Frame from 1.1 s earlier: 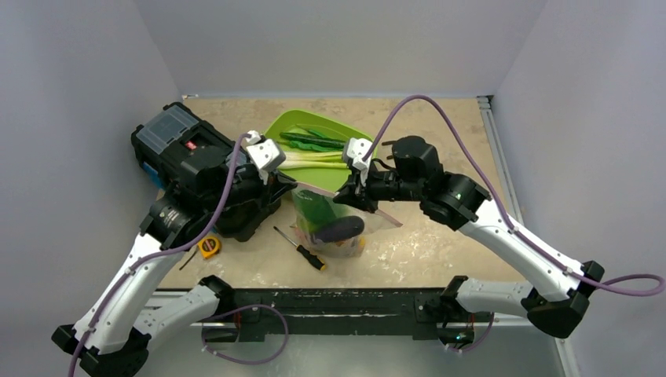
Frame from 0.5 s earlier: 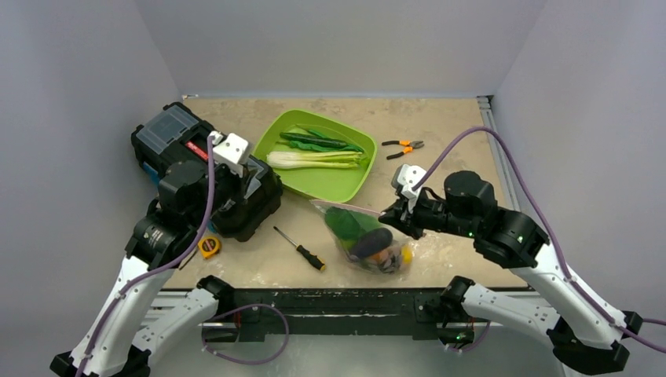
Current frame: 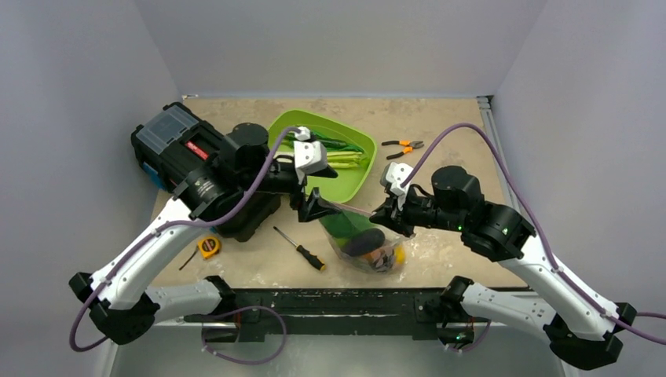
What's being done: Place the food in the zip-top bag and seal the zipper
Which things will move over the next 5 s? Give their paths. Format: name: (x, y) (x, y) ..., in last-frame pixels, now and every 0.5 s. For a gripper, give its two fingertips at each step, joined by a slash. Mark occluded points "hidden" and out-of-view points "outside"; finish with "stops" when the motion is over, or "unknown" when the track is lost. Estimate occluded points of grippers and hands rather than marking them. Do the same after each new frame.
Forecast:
clear zip-top bag of food: (363, 238) (362, 238) (362, 238) (354, 236) (336, 229) (348, 227) (376, 211) (401, 189) (416, 194) stops
robot's left gripper: (337, 175)/(341, 208) (362, 196)/(361, 222) (361, 208)/(361, 216) (356, 206)/(356, 207) (322, 197)/(322, 198) (292, 157)/(313, 186) (266, 141)/(294, 168) (257, 148)/(287, 171) (231, 155)/(267, 173) (217, 163)/(252, 168) (217, 187)/(244, 199)
robot's right gripper: (371, 216)/(372, 214) (370, 218)/(371, 216) (369, 218)/(370, 215) (371, 211)/(372, 209) (379, 211)/(380, 208) (386, 200)/(388, 198) (403, 178)/(405, 177) (453, 166)/(456, 166) (451, 183)/(475, 191) (429, 153)/(463, 158) (422, 188)/(451, 187)

